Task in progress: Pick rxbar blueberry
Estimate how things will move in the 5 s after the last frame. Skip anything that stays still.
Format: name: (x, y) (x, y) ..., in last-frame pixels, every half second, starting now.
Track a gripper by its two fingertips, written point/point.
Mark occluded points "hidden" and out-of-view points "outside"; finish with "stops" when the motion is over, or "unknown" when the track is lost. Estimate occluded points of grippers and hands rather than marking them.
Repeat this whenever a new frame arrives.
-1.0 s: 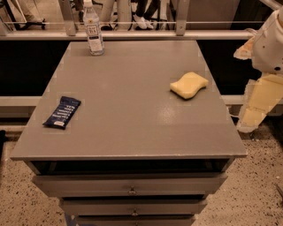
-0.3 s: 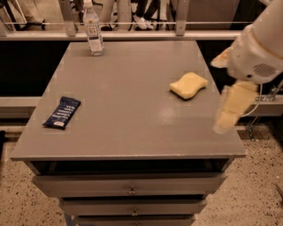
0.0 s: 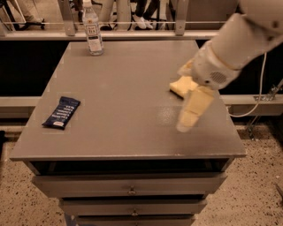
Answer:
dark blue RXBAR blueberry bar: (62, 113) (62, 113) (62, 113) (62, 113) (62, 113) (62, 113) (62, 113) (62, 113) (62, 113) (61, 110) (57, 110)
robot gripper: (182, 129)/(179, 72) (158, 127)/(156, 74) (149, 122)/(149, 70) (133, 113)/(136, 62) (109, 112)/(112, 63) (87, 117)/(92, 70) (78, 122)/(84, 75) (68, 127)/(76, 80) (65, 129)/(74, 83) (63, 121)/(69, 93) (64, 113)/(67, 99)

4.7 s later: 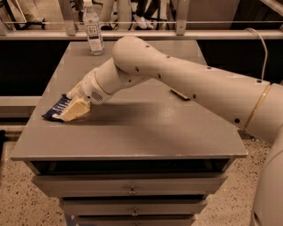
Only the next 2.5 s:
dark blue RXBAR blueberry bar: (61, 109) (55, 110) (59, 109) (74, 100) (94, 80) (104, 66)
robot gripper: (62, 118)/(68, 95) (66, 110)/(67, 101) (72, 104)/(71, 100) (82, 90)/(81, 87) (94, 66)/(94, 64) (101, 53)/(101, 50)

